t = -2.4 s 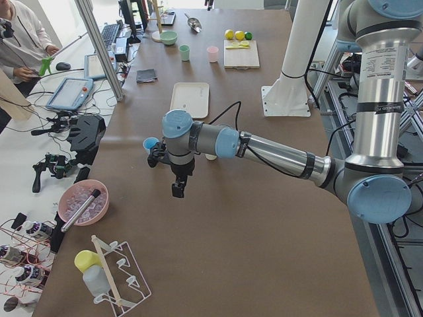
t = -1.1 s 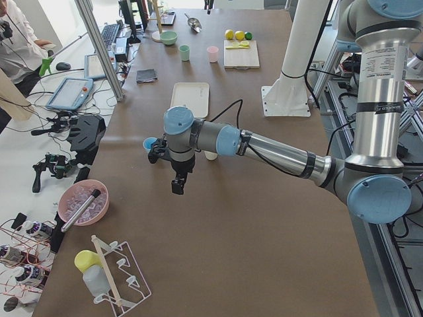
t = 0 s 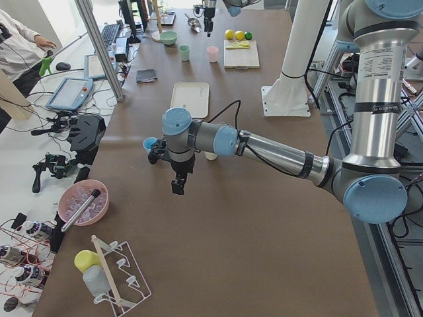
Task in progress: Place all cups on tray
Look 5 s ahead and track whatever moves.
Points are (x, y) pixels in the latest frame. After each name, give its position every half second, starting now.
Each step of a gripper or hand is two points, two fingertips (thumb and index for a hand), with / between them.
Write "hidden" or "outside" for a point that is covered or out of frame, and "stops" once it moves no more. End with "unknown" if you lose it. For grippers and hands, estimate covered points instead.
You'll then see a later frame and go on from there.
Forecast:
pink cup: (213, 54) (213, 54) (213, 54) (212, 55) (209, 57) (208, 66) (206, 76) (204, 82) (203, 83) (202, 83) hidden
pale yellow cup: (211, 150) (211, 150) (211, 150) (211, 150) (211, 150) (211, 150) (211, 150) (211, 150) (211, 150) (211, 148) (210, 134)
human hand on the right: (48, 46)/(56, 47) (46, 48)/(53, 50) (45, 51)/(51, 54) stops
robot's left gripper: (181, 193)/(190, 173) (181, 193)/(190, 173) (181, 193)/(190, 174) (182, 193)/(190, 174) (181, 168)/(187, 150) (190, 141)/(194, 125) (198, 146)/(202, 132) (201, 157)/(205, 143) (204, 160)/(209, 146) (207, 158)/(210, 149) (209, 144)/(209, 144)
robot's right gripper: (208, 38)/(205, 33) (212, 46)/(208, 41) (212, 51)/(209, 47) (211, 52)/(211, 51) (208, 54)/(208, 53) (204, 61)/(203, 61) (202, 75)/(202, 74) (204, 80)/(204, 80) (201, 77)/(200, 74) (198, 62)/(197, 57) (198, 56)/(197, 51)

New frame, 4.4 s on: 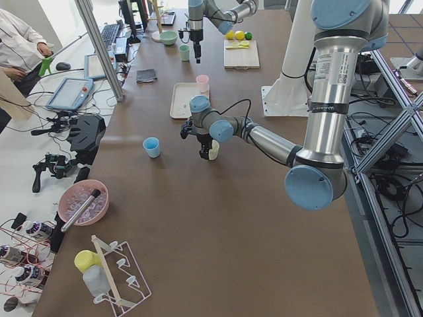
green cup: (184, 53) (184, 53) (184, 53) (184, 53) (184, 53) (184, 53) hidden hidden hidden (183, 62) (185, 76)
pale yellow cup: (211, 150) (210, 136) (206, 123) (199, 111) (192, 102) (193, 105) stops
robot's left gripper: (207, 159)/(210, 148) (209, 147)/(209, 147) (204, 112)/(204, 112) (193, 99)/(193, 98) (191, 102)/(191, 102) (191, 105)/(193, 98) (192, 103)/(195, 91) (193, 100)/(195, 88) (183, 111)/(187, 99) (159, 133)/(166, 119) (150, 146)/(156, 132)
robot's right gripper: (198, 63)/(196, 58) (198, 57)/(197, 52) (198, 51)/(197, 46) (192, 44)/(192, 38) (188, 42)/(188, 35) (183, 44)/(184, 37) (182, 47)/(183, 40) (186, 49)/(186, 46) (184, 49)/(184, 49) (182, 62)/(182, 62) (186, 74)/(186, 74)

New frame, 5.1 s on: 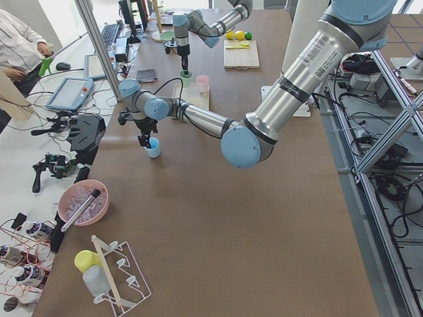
blue cup: (151, 147) (151, 147) (153, 142) (156, 125) (160, 110) (169, 108) (176, 106) stops
human hand on the left: (22, 70)/(26, 75) (22, 70)/(26, 75) (22, 70)/(26, 75) (22, 70)/(26, 75) (22, 70)/(26, 75) (22, 70)/(26, 75) (22, 70)/(26, 75) (22, 70)/(26, 75) (18, 63)/(22, 68) (11, 51)/(15, 55) outside
robot's left gripper: (150, 147)/(156, 133) (148, 154)/(154, 140) (148, 157)/(154, 145) (153, 145)/(154, 144) (159, 115)/(160, 114) (178, 102)/(178, 102) (172, 106)/(174, 101) (165, 120)/(167, 106) (158, 140)/(162, 124) (152, 161)/(160, 144) (156, 185)/(164, 166)
robot's right gripper: (186, 75)/(186, 75) (185, 76)/(186, 70) (181, 69)/(183, 62) (181, 65)/(183, 59) (181, 60)/(184, 54) (184, 50)/(185, 45) (184, 48)/(185, 42) (183, 40)/(184, 34) (188, 26)/(188, 20) (195, 20)/(194, 14) (199, 17)/(198, 11)

